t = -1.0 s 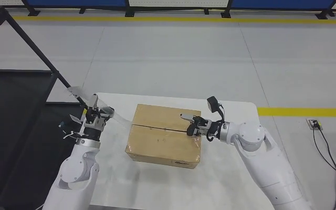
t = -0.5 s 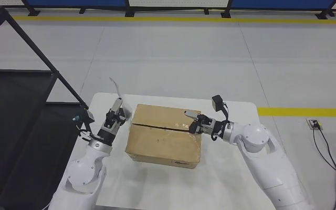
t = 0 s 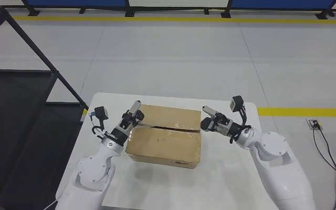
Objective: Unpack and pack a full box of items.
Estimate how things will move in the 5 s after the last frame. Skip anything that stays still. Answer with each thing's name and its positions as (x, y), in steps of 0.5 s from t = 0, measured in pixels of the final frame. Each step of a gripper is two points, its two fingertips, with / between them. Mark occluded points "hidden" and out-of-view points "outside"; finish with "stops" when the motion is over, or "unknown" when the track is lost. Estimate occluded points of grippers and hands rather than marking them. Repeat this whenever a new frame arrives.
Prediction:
robot's left gripper: (139, 112)/(138, 102) (145, 113)/(143, 102) (109, 107)/(92, 93) (106, 111)/(90, 97) (108, 110)/(93, 96) (111, 112)/(98, 97) (113, 113)/(100, 99) (109, 115)/(95, 101) (106, 116)/(90, 103) (104, 119)/(87, 105) (105, 119)/(87, 106)
robot's right gripper: (204, 106)/(202, 122) (213, 107)/(208, 121) (188, 99)/(189, 117) (175, 103)/(183, 122) (173, 111)/(183, 128) (170, 110)/(180, 128) (167, 111)/(177, 126) (157, 112)/(169, 126) (141, 112)/(155, 126) (127, 108)/(142, 123) (122, 115)/(131, 121)

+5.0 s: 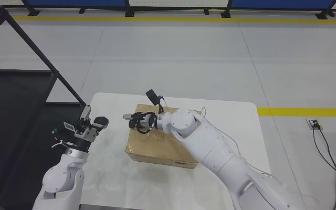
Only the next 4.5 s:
robot's left gripper: (105, 119)/(87, 106) (106, 119)/(89, 105) (107, 118)/(91, 105) (109, 118)/(93, 104) (110, 117)/(95, 103) (113, 117)/(99, 103) (114, 116)/(100, 102) (114, 116)/(100, 102) (110, 113)/(95, 98) (108, 112)/(92, 98)
robot's right gripper: (122, 115)/(131, 121) (130, 124)/(130, 124) (134, 123)/(135, 123) (142, 124)/(143, 124) (155, 126)/(155, 126) (172, 126)/(172, 126) (183, 129)/(183, 129) (192, 130)/(192, 130) (214, 120)/(218, 127) (234, 108)/(236, 127)

